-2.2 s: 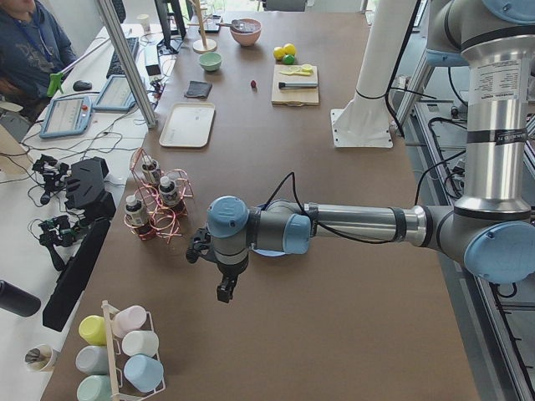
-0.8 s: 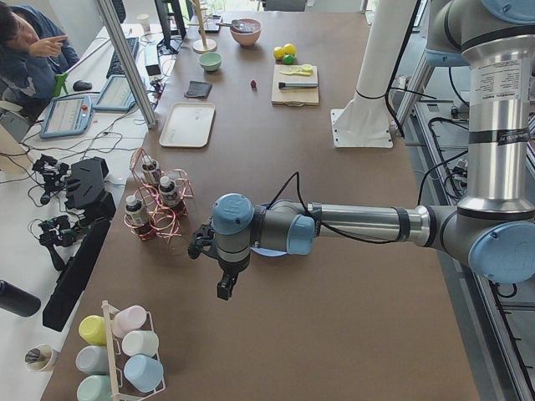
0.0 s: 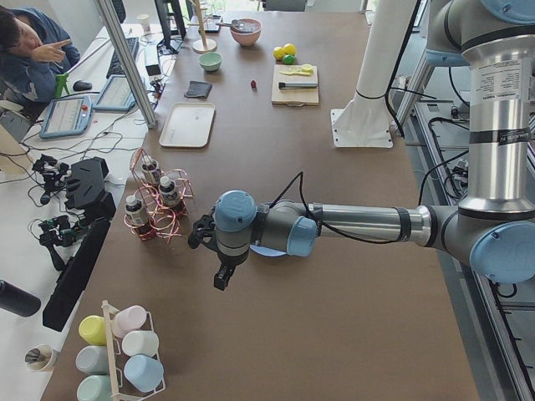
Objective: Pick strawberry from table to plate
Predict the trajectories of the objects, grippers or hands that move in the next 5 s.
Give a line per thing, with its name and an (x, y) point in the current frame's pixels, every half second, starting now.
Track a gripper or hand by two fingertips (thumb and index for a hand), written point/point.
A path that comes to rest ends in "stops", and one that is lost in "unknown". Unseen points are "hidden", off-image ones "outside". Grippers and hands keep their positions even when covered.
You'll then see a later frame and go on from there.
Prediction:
blue plate: (273, 230) (273, 230) (273, 230) (273, 230) (273, 230) (273, 230) (273, 230) (264, 203) (255, 171) (253, 149) (255, 132)
person's hand: (64, 50)/(71, 41) (60, 48)/(68, 39) (52, 43)/(60, 36) (35, 36)/(36, 33) (17, 31)/(11, 29) (15, 32)/(7, 28) (12, 33)/(3, 28) (13, 33)/(5, 30) (14, 33)/(7, 32) (27, 35)/(24, 32) (47, 36)/(50, 31)
robot's left gripper: (224, 280)/(239, 254) (219, 256)/(235, 231) (229, 251)/(242, 227) (249, 259)/(259, 236) (259, 266)/(267, 244) (262, 265)/(269, 245) (265, 260)/(270, 248) (266, 243)/(266, 241) (249, 201)/(250, 200) (237, 159)/(237, 158) (247, 140)/(247, 139)
robot's right gripper: (262, 7)/outside (259, 6)/outside (257, 14)/(257, 7) (258, 20)/(258, 14) stops

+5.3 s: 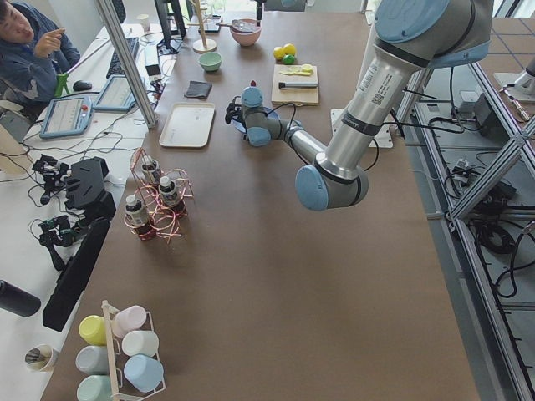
red strawberry: (253, 84) (253, 84) (253, 84) (253, 84) (253, 84) (253, 85) (253, 88) (251, 91) (249, 95) (249, 101) (251, 111)
person's hand: (59, 38)/(65, 30) (59, 39)/(66, 32) (60, 41)/(67, 35) (60, 42)/(66, 36) (60, 42)/(67, 36) (45, 35)/(51, 29) (27, 27)/(32, 22) (24, 27)/(27, 22) (22, 27)/(21, 22) (24, 31)/(23, 27) (35, 42)/(37, 41)
robot's left gripper: (249, 136)/(249, 136) (247, 137)/(249, 129) (227, 144)/(233, 126) (199, 163)/(211, 144) (198, 224)/(209, 199) (212, 276)/(220, 248) (215, 280)/(223, 252) (214, 279)/(223, 251) (215, 281)/(223, 252) stops
robot's right gripper: (255, 25)/(255, 19) (252, 32)/(253, 25) (249, 47)/(249, 40) (250, 66)/(251, 58) (253, 80)/(254, 71) (253, 87)/(253, 77) (252, 88)/(252, 80) (251, 87)/(252, 84) (246, 91)/(247, 87) (248, 108)/(249, 104) (251, 117)/(253, 113)

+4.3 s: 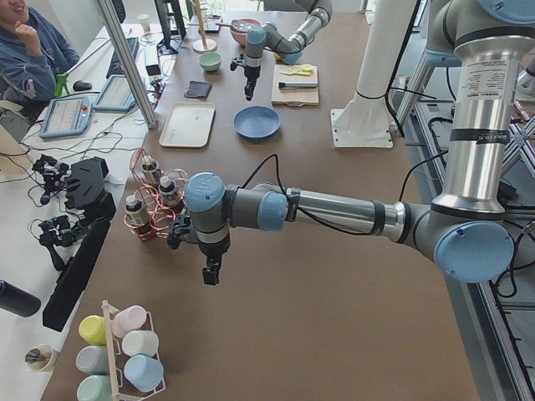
red strawberry: (248, 98) (251, 107) (253, 117) (254, 123) stops
person's hand: (20, 28)/(18, 22) (31, 38)/(32, 36) (42, 49)/(46, 50) (48, 54)/(53, 58) outside outside outside outside outside outside (50, 58)/(59, 54)
robot's left gripper: (215, 281)/(223, 253) (215, 282)/(222, 254) (220, 287)/(227, 258) (221, 288)/(228, 259) (222, 288)/(228, 259) (222, 290)/(229, 261) (228, 295)/(234, 265) stops
robot's right gripper: (247, 101)/(248, 98) (250, 115)/(252, 111) (252, 121)/(254, 117) (253, 123)/(254, 119) (250, 124)/(254, 114) (238, 109)/(245, 98) (232, 72)/(235, 62) (237, 36)/(236, 27) (252, 8)/(249, 0) (258, 0)/outside outside

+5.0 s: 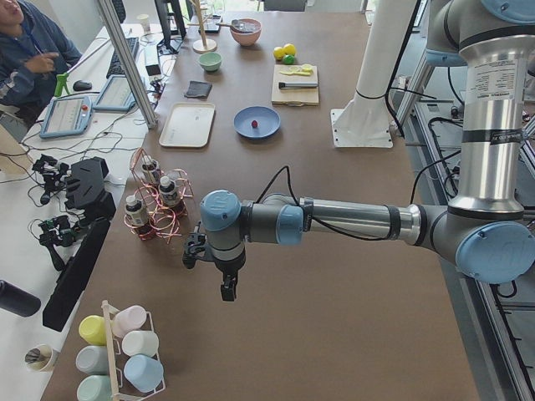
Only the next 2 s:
person's hand: (50, 58)/(59, 54) (36, 41)/(44, 35) (23, 24)/(30, 16) (13, 12)/(20, 2) (19, 16)/(25, 10)

